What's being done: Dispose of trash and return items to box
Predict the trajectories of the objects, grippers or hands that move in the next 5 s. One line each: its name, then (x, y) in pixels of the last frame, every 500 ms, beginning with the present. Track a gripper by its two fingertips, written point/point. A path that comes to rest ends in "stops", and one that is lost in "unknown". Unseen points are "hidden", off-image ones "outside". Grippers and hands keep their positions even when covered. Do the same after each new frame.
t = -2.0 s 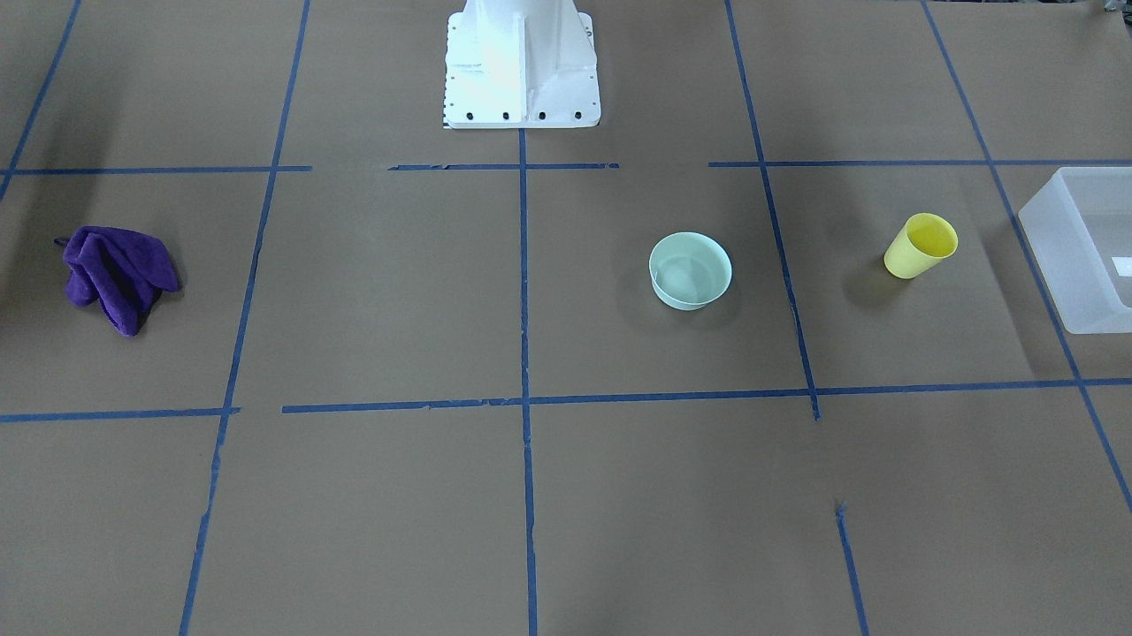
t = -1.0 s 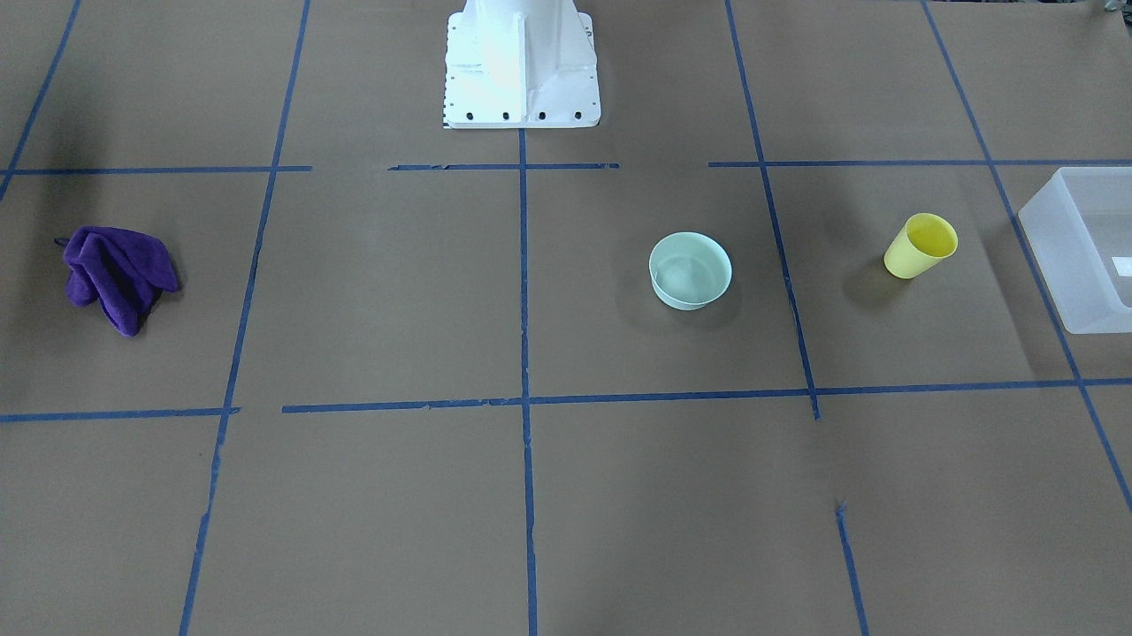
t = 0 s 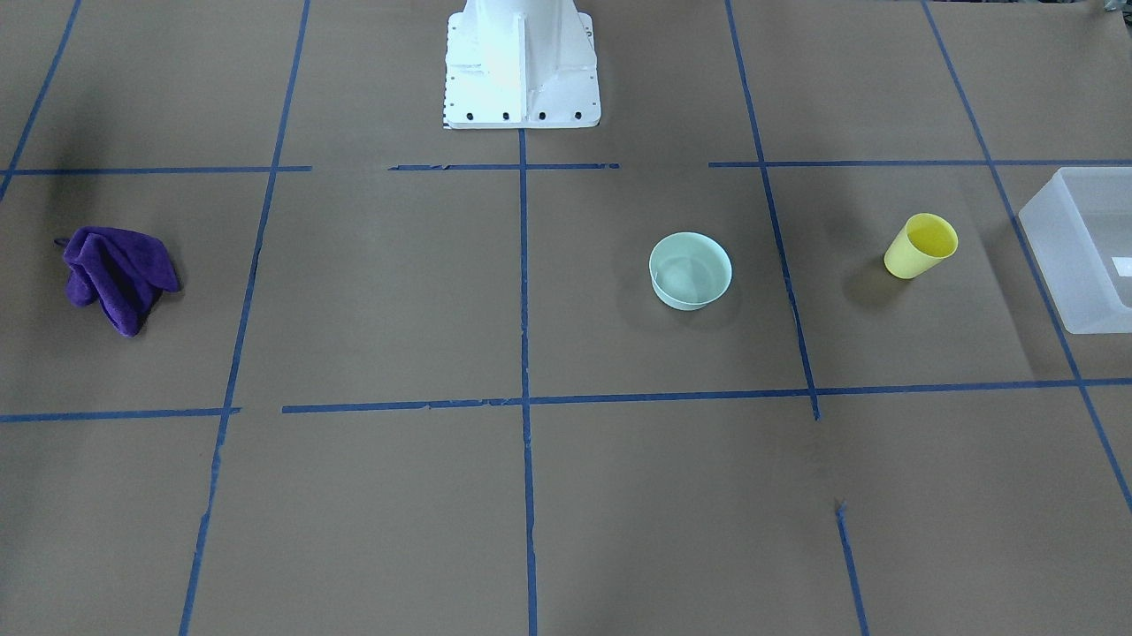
purple cloth: (120, 276) (120, 276) (116, 275) (68, 270) (21, 265) hidden hidden hidden hidden hidden hidden
robot's left gripper: outside outside/(1097, 265) outside/(1095, 263) outside/(1094, 260) outside/(1092, 249) outside/(1089, 241) outside/(1090, 238) outside/(1085, 200) (1040, 230)/(992, 221) (993, 243)/(960, 240) (963, 243)/(935, 240)
robot's right gripper: outside (72, 261)/outside (114, 254)/(59, 264) (42, 248)/(36, 249) outside outside outside outside outside outside outside

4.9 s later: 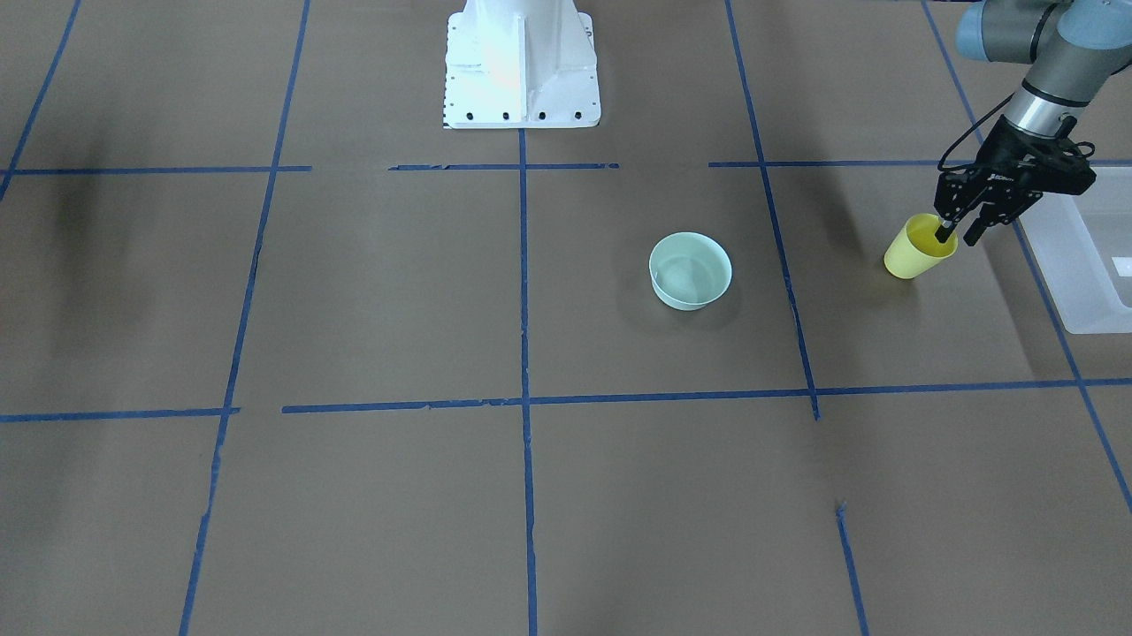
yellow cup: (920, 246) (977, 238) (1033, 231) (1073, 241) (1098, 267) (1124, 292) (1109, 296) (1101, 297) stops
robot's left gripper: (968, 243)/(938, 240) (935, 239)/(933, 238) (1015, 227)/(1013, 226) outside outside outside outside outside/(1123, 283) outside/(1073, 276) (906, 302)/(844, 292) (759, 272)/(726, 272)

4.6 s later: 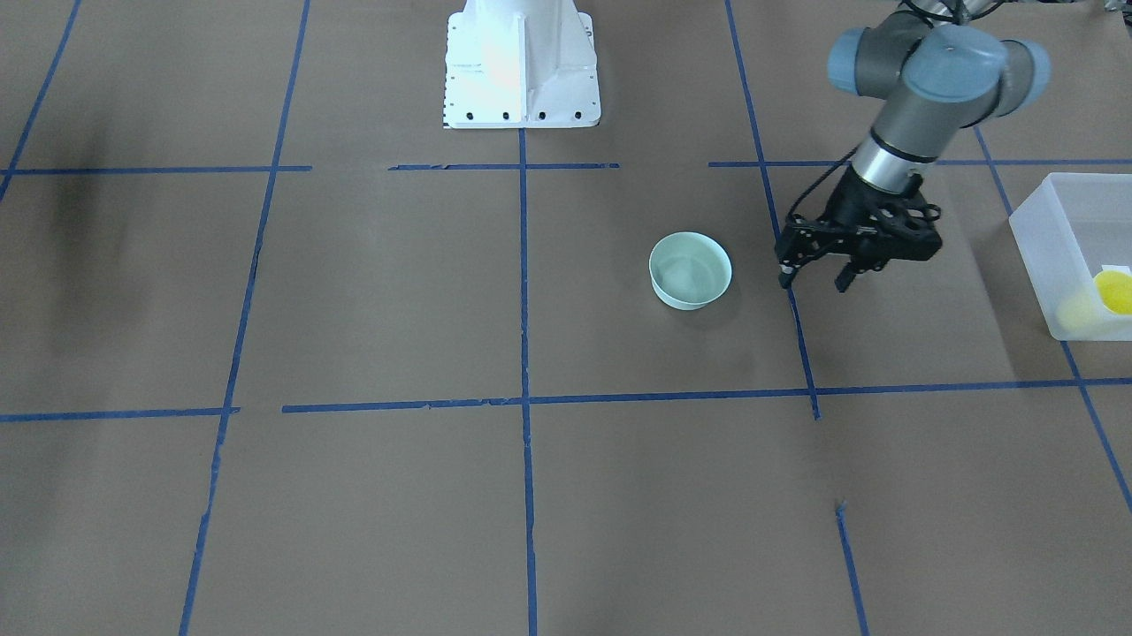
pale green bowl: (690, 270) (686, 268) (693, 267) (810, 291) (875, 304) hidden hidden hidden (1130, 241) stops
robot's left gripper: (847, 290)/(790, 285) (742, 267)/(713, 268) (719, 263)/(713, 263) (806, 284)/(804, 284) (1012, 308)/(1009, 308) outside outside outside outside outside outside

